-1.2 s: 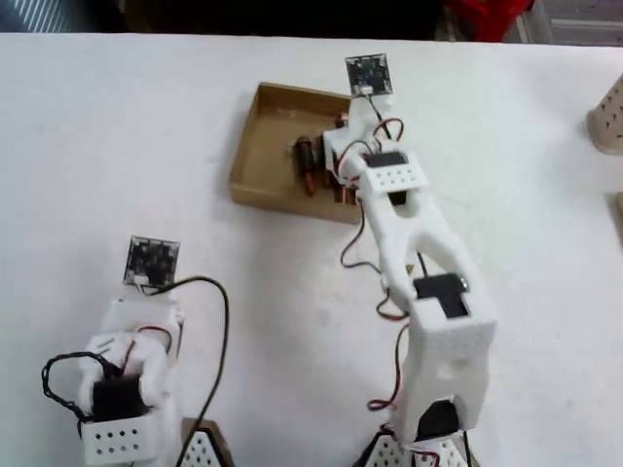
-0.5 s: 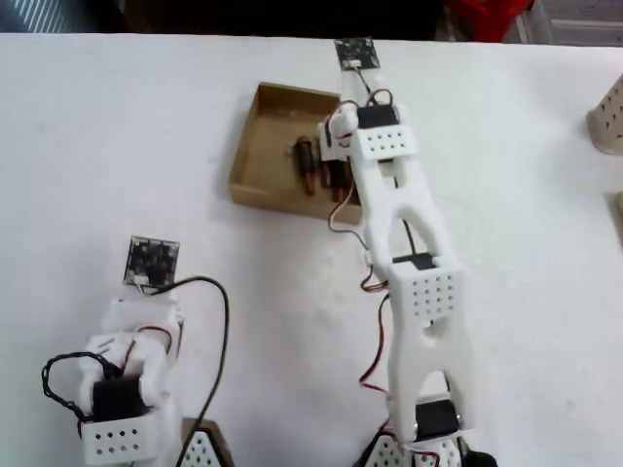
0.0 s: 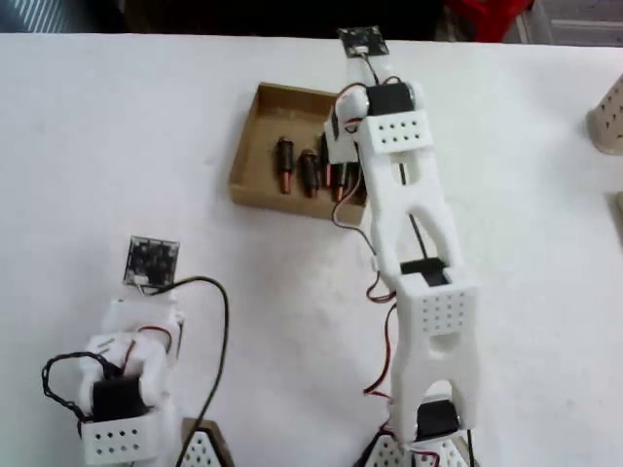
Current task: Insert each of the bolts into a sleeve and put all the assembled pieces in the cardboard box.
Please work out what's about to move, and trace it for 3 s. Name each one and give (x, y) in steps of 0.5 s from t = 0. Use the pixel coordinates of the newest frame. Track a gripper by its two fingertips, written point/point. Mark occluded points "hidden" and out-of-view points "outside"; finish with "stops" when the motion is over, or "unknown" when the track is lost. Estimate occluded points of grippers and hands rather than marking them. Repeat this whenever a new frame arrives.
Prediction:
right gripper: (333, 148)/(355, 145) (368, 153)/(391, 150) (378, 244)/(402, 238) (387, 325)/(412, 317) stops

